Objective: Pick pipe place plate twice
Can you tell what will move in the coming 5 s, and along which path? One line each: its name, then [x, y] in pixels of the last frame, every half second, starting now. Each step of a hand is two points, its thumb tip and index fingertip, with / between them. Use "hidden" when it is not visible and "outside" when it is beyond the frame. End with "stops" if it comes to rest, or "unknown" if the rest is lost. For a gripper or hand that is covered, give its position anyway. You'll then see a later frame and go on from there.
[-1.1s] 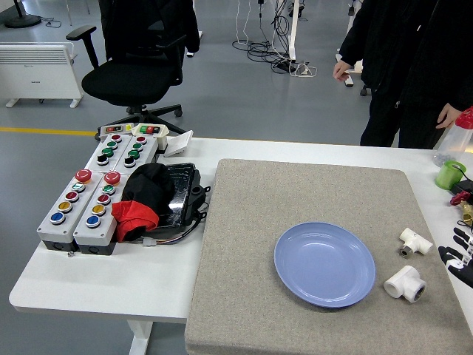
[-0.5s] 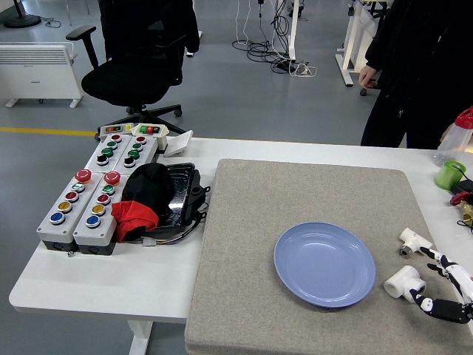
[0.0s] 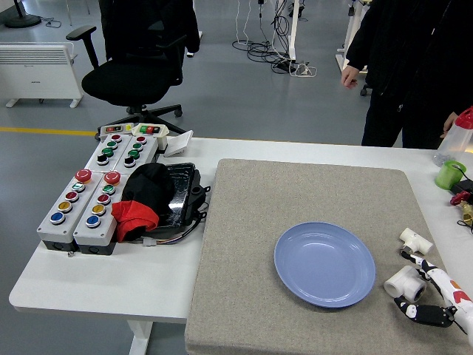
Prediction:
large white tee pipe fitting: [405, 284] [405, 283] [397, 271] [349, 257] [297, 260] stops
small white tee pipe fitting with metal thread: [415, 243] [415, 243] [415, 243] [415, 243] [415, 243] [415, 243] [415, 243] [415, 243] [415, 240] [415, 236] [353, 243]
black and white robot hand: [395, 299]/[401, 252] [395, 294]/[395, 258] [388, 282]/[385, 256] [342, 269]/[337, 244] [293, 274]/[287, 239] [325, 255]/[329, 204] [383, 237]/[395, 189] [399, 253]/[408, 211] [398, 252]/[403, 219] [398, 243]/[401, 220] [340, 257]/[334, 227]
human hand on the left: [350, 85]/[345, 87] [352, 84]/[347, 87] [356, 78]/[351, 77] [387, 66]/[380, 66] [430, 56]/[424, 60] [440, 51]/[436, 58] [451, 49]/[447, 56] outside outside outside outside
human hand on the right: [443, 132]/[441, 138] [442, 128]/[438, 134] [433, 118]/[438, 122] [418, 69]/[419, 82] [404, 15]/[397, 41] [408, 17]/[404, 42] [435, 19]/[429, 44] [463, 21]/[455, 46] [467, 21]/[457, 46] [466, 21]/[456, 46] [463, 23]/[454, 47]

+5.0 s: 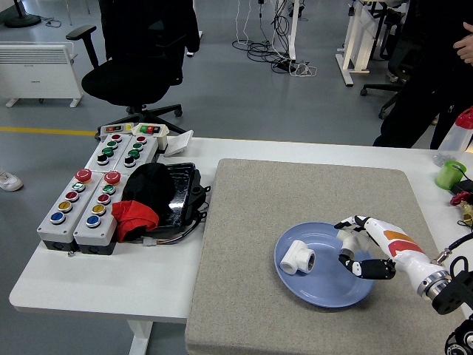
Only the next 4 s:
large white tee pipe fitting: [297, 257] [297, 257] [297, 257] [297, 257] [297, 257] [297, 257] [297, 257] [297, 257] [310, 262]
small white tee pipe fitting with metal thread: [353, 243] [340, 264] [339, 267] [338, 268] [338, 268] [338, 268] [338, 268] [338, 268] [346, 267]
black and white robot hand: [340, 257]/[334, 227] [334, 276]/[324, 241] [359, 231]/[367, 183] outside outside outside outside outside outside
human hand on the left: outside [453, 53]/[449, 62] [452, 63]/[447, 71] [437, 20]/[424, 26] [414, 4]/[401, 7] [448, 11]/[441, 24] [397, 52]/[384, 51] [349, 205]/[335, 232] [345, 253]/[343, 283]
human hand on the right: [463, 23]/[454, 47] [420, 24]/[415, 45] [422, 29]/[415, 51] [429, 11]/[418, 19] [415, 1]/[402, 4] [443, 1]/[431, 4] [438, 16]/[425, 22] [422, 45]/[408, 58] [407, 58]/[398, 73]

